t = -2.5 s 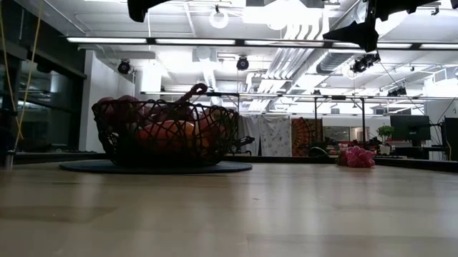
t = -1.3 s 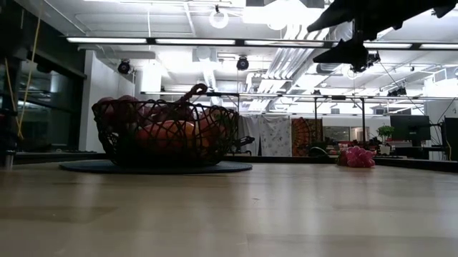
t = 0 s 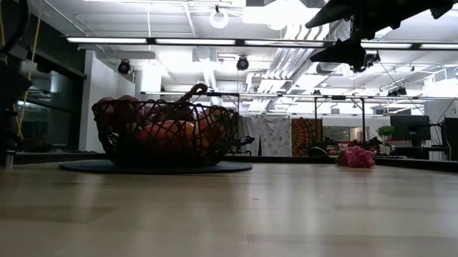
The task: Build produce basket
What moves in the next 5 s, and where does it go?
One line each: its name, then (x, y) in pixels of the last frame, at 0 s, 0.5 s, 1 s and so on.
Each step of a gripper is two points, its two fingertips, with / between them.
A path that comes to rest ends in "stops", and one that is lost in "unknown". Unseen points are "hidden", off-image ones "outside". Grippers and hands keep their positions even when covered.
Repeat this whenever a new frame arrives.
reddish sweet potato: hidden (76, 11) hidden hidden hidden hidden hidden (181, 60) (182, 116) stops
dark red vegetable with curled stem: (177, 108) (177, 108) (177, 108) (177, 108) (177, 108) (177, 108) (177, 108) (176, 110) (172, 119) stops
robot's left gripper: outside (114, 47)/(123, 33) outside outside outside outside outside (183, 53)/(190, 46) (181, 84)/(191, 77) outside outside
robot's right gripper: (305, 29)/(310, 60) (304, 25)/(310, 58) outside/(298, 26) outside/(298, 22) outside/(297, 16) outside/(296, 15) outside/(296, 16) outside/(297, 16) outside/(297, 18) outside/(297, 19) outside/(298, 24)

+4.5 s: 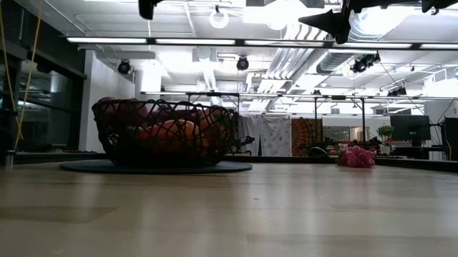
pink grape bunch: (356, 157) (356, 157) (356, 157) (356, 157) (356, 157) (354, 153) (352, 148) (331, 115) (279, 37) (246, 21) (218, 20)
robot's left gripper: outside outside outside outside (186, 3)/outside (184, 10)/outside (183, 10)/outside (183, 10)/outside (184, 6)/outside outside outside
robot's right gripper: outside/(297, 19) outside/(298, 24) (309, 78)/(331, 83) (334, 132)/(358, 127) (337, 158)/(362, 153) (337, 168)/(362, 163) (346, 166)/(361, 163) (306, 110)/(313, 113) (273, 12)/(276, 19) outside/(271, 1) (236, 2)/(238, 10)

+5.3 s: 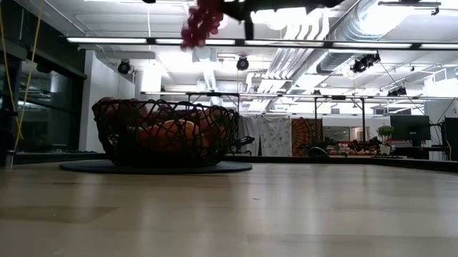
pink grape bunch: (202, 20) (181, 64) (163, 104) (158, 123) (157, 127) stops
robot's left gripper: outside outside outside outside outside outside outside (139, 7)/(139, 7) (123, 40)/(123, 39) (120, 59)/(120, 59) (120, 59)/(120, 59)
robot's right gripper: outside/(210, 3) (162, 40)/(165, 47) (157, 74)/(166, 86) (174, 52)/(185, 71) (263, 28)/(267, 50) outside outside outside outside outside/(306, 2) (341, 19)/(341, 21)

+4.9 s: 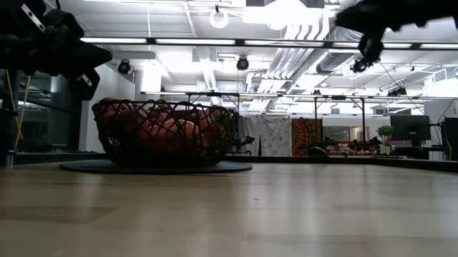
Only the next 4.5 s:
robot's right gripper: (333, 16)/(332, 23) (359, 31)/(359, 32) (360, 67)/(360, 67) stops

